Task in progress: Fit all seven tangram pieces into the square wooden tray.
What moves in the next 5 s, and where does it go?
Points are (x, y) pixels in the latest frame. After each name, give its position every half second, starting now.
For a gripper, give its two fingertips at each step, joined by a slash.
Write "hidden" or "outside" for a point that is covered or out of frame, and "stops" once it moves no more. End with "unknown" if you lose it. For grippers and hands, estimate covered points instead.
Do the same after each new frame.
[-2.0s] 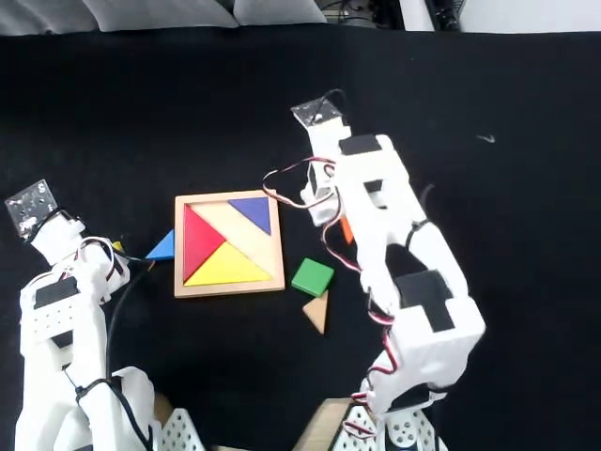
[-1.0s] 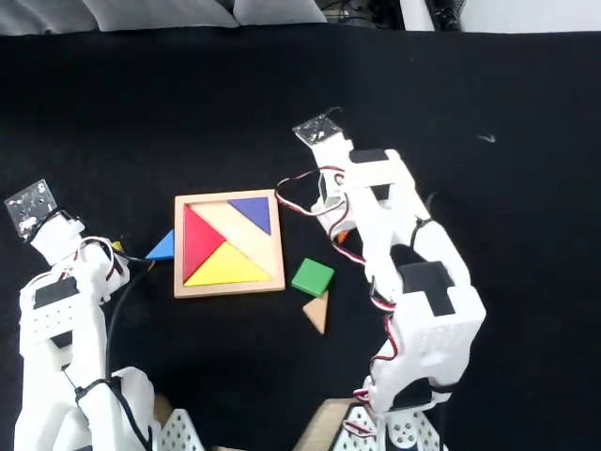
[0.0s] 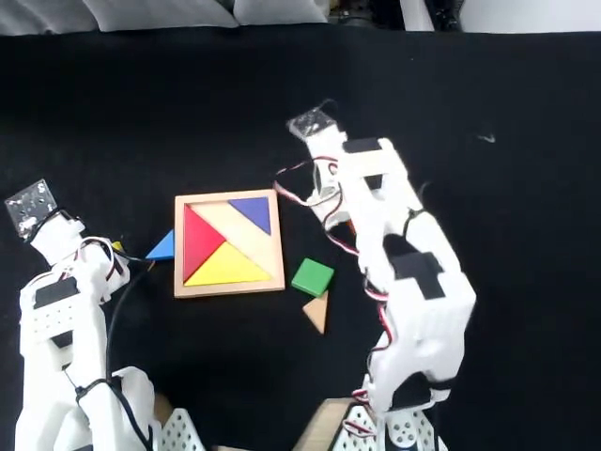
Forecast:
orange parallelogram piece: (355, 217) (354, 216) (353, 216) (349, 217) (345, 218) (344, 214) (346, 209) (348, 205) (349, 201) (350, 202) (336, 211)
right gripper: (343, 220)/(366, 208) (341, 221)/(365, 208) (340, 222)/(363, 209) (337, 223)/(360, 209) (334, 225)/(356, 210) (333, 219)/(355, 204) (334, 210)/(357, 198) (336, 205)/(359, 194) (337, 201)/(361, 191) (337, 200)/(361, 191) (323, 208)/(347, 199)

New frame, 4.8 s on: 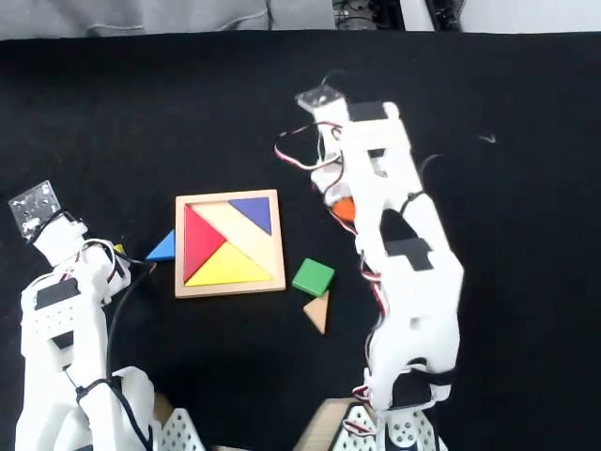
orange parallelogram piece: (350, 203) (316, 224) (299, 234) (282, 245) (265, 256) (266, 252) (267, 249) stops
right gripper: (337, 199)/(361, 191) (301, 221)/(326, 212) (285, 233)/(310, 225) (270, 246)/(293, 239) (254, 258)/(277, 252) (255, 258)/(279, 251) (257, 258)/(280, 251) (263, 253)/(288, 246) (297, 251)/(321, 240) (323, 282)/(345, 264) (312, 285)/(335, 267)

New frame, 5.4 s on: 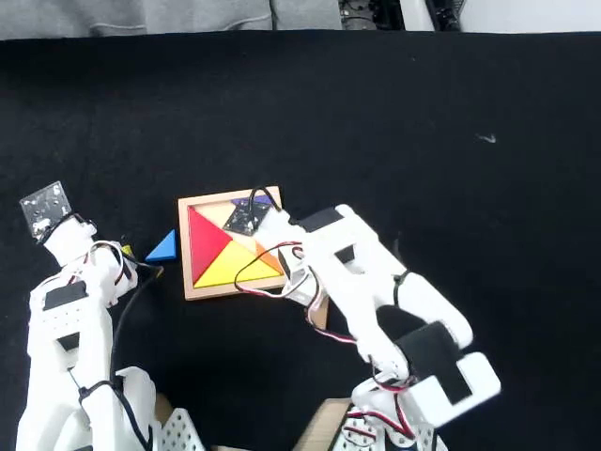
right gripper: (304, 288)/(327, 269) (304, 281)/(325, 263) (263, 251)/(284, 233) (245, 236)/(265, 219) (230, 225)/(250, 209) (228, 230)/(248, 213) (227, 231)/(249, 213) (233, 234)/(254, 216) (240, 237)/(261, 219) (244, 227)/(264, 210) (266, 245)/(286, 228)

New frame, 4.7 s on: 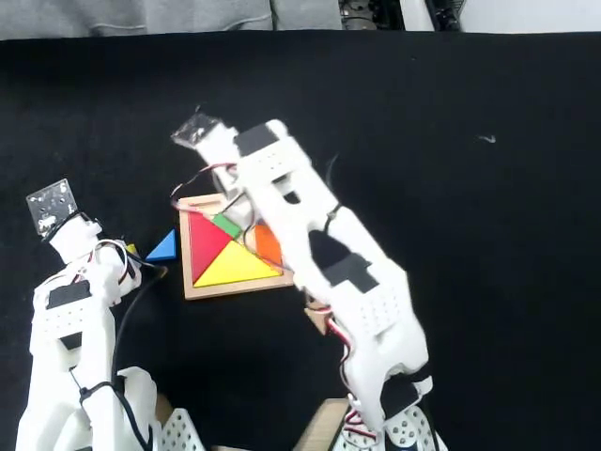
small tan triangle: (318, 311) (318, 311) (318, 311) hidden hidden hidden hidden hidden (341, 273) stops
right gripper: (246, 223)/(266, 206) (280, 259)/(300, 242) (308, 295)/(329, 278) (313, 323)/(333, 305) (325, 306)/(343, 292) (336, 292)/(353, 281) (336, 286)/(354, 277) (332, 279)/(351, 272) (329, 273)/(349, 268) stops

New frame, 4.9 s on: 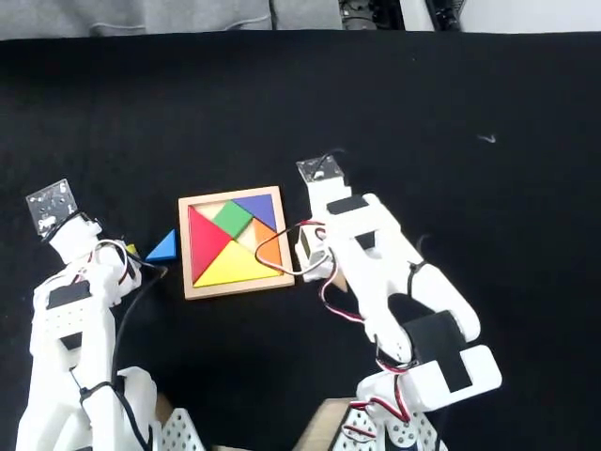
small tan triangle: (341, 273) (341, 273) (338, 271) hidden (249, 236) hidden (248, 237) stops
left gripper: (115, 296)/(122, 290) (115, 296)/(122, 290) (115, 296)/(122, 290) (115, 296)/(122, 290) (115, 296)/(122, 290) (115, 296)/(122, 290) (115, 296)/(122, 290) (128, 263)/(141, 263) (134, 250)/(152, 258) (141, 239)/(162, 254) (146, 239)/(166, 254)
right gripper: (330, 273)/(349, 268) (331, 273)/(349, 268) (315, 264)/(334, 258) (259, 239)/(278, 234) (236, 235)/(256, 230) (231, 241)/(252, 235) (231, 240)/(254, 230) (264, 237)/(286, 228) (319, 224)/(342, 220) (364, 214)/(387, 214) (364, 213)/(388, 213)

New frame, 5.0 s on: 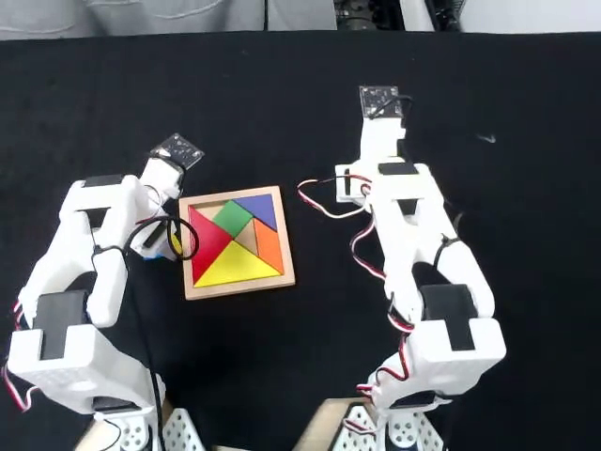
small blue triangle: (161, 247) (160, 246) (159, 246) (159, 245) (160, 244) hidden hidden (45, 283) hidden hidden hidden
left gripper: (146, 239)/(166, 254) (148, 238)/(166, 253) (148, 235)/(167, 252) (151, 236)/(169, 252) (154, 236)/(170, 250) (148, 233)/(162, 247) (94, 252)/(105, 267) (28, 277)/(36, 294) (52, 266)/(63, 279) (75, 256)/(90, 264) (77, 252)/(96, 262)

